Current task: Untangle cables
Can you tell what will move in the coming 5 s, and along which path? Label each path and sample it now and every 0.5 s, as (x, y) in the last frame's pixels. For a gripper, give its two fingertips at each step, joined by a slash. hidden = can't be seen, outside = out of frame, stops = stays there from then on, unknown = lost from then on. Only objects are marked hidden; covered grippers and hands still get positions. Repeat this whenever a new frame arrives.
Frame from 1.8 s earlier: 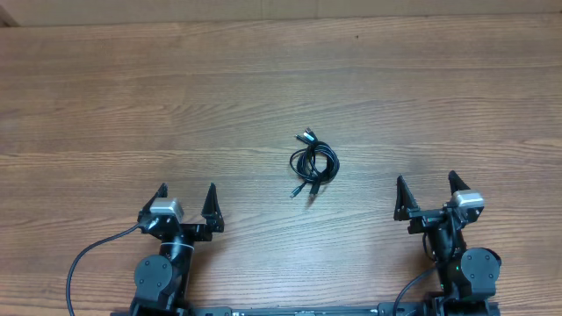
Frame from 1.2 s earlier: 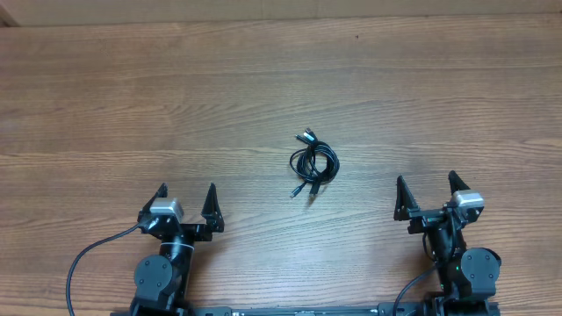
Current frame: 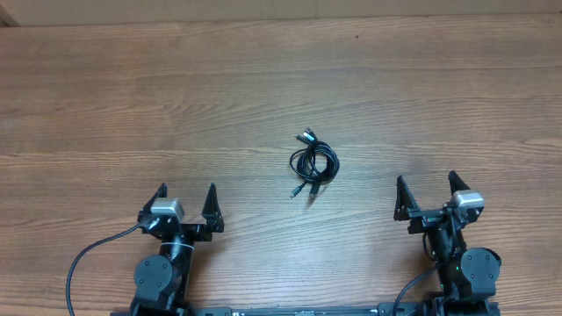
robot's right gripper: (402, 179)/(449, 173) (402, 179)/(449, 173) (402, 177)/(450, 169) (406, 175)/(456, 163) (418, 175)/(472, 161) (426, 169)/(483, 156) (416, 130)/(469, 121) (377, 103)/(415, 95) (360, 122)/(368, 121) (335, 148)/(348, 146) (334, 153)/(348, 151)

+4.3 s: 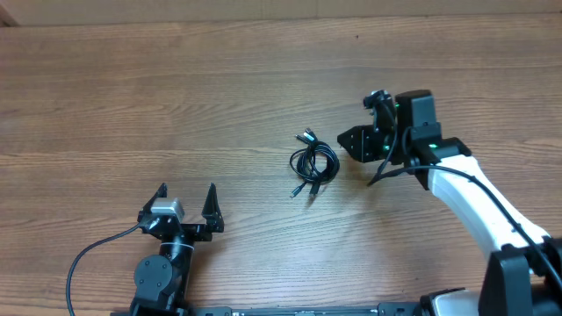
black cable bundle: (314, 163) (314, 163) (314, 163) (314, 163) (314, 163) (314, 163) (314, 163) (314, 163) (314, 163) (303, 161) (288, 159)
robot's left gripper: (168, 186)/(212, 185) (168, 186)/(212, 185) (168, 186)/(212, 185) (160, 180)/(205, 179) (135, 167)/(190, 167) (180, 96)/(232, 109) (258, 110)/(296, 121) (272, 136)/(302, 127) (293, 155)/(311, 152) (296, 166)/(296, 166) (259, 132)/(272, 137)
robot's right gripper: (341, 140)/(352, 138) (333, 153)/(347, 150) (331, 156)/(348, 153) (328, 150)/(344, 147) (330, 126)/(347, 124) (340, 113)/(357, 112) (354, 104)/(384, 107) (355, 100)/(390, 103) (357, 95)/(392, 99) (357, 96)/(392, 100) (357, 97)/(390, 104)

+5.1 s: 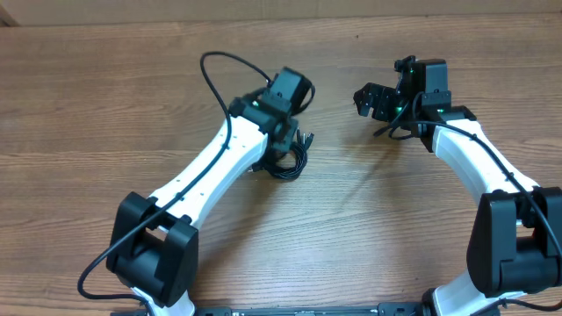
robot's left gripper: (256, 124)/(275, 130) (279, 133)/(279, 133) (290, 149)/(302, 155) (292, 152)/(307, 160) (288, 163)/(303, 172) (292, 169)/(301, 174) (292, 168)/(302, 174) (293, 166)/(303, 171) (298, 166)/(305, 170) (300, 167)/(300, 167) (299, 167)/(300, 167)
robot's right gripper: (357, 98)/(389, 105) (369, 103)/(376, 105) (373, 104)/(373, 104) (386, 103)/(386, 103) (397, 101)/(399, 102) (397, 101)/(400, 102) (396, 100)/(401, 102) (392, 99)/(404, 104) stops

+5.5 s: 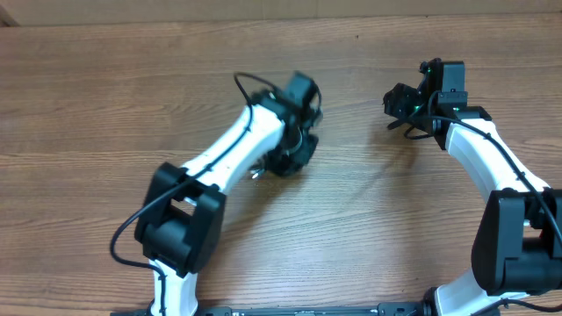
black cable bundle: (285, 156) (287, 139) (289, 122) (291, 109) (292, 111) (299, 115) (300, 111) (304, 109) (307, 107) (312, 105) (316, 103)
robot's left gripper: (300, 155)/(300, 155) (291, 100)/(291, 100) (285, 94)/(285, 94) (289, 94)/(289, 94) (294, 97)/(294, 97) (305, 96)/(305, 96) (306, 94)/(306, 94) (315, 100)/(315, 100) (315, 104)/(315, 104) (312, 109)/(322, 113) (312, 112)/(317, 114)
robot's right gripper: (386, 99)/(407, 107) (363, 95)/(381, 103) (346, 90)/(354, 95) (324, 97)/(328, 100) (319, 95)/(321, 98) (318, 95)/(321, 100) (318, 95)/(322, 100) (320, 93)/(322, 97) stops

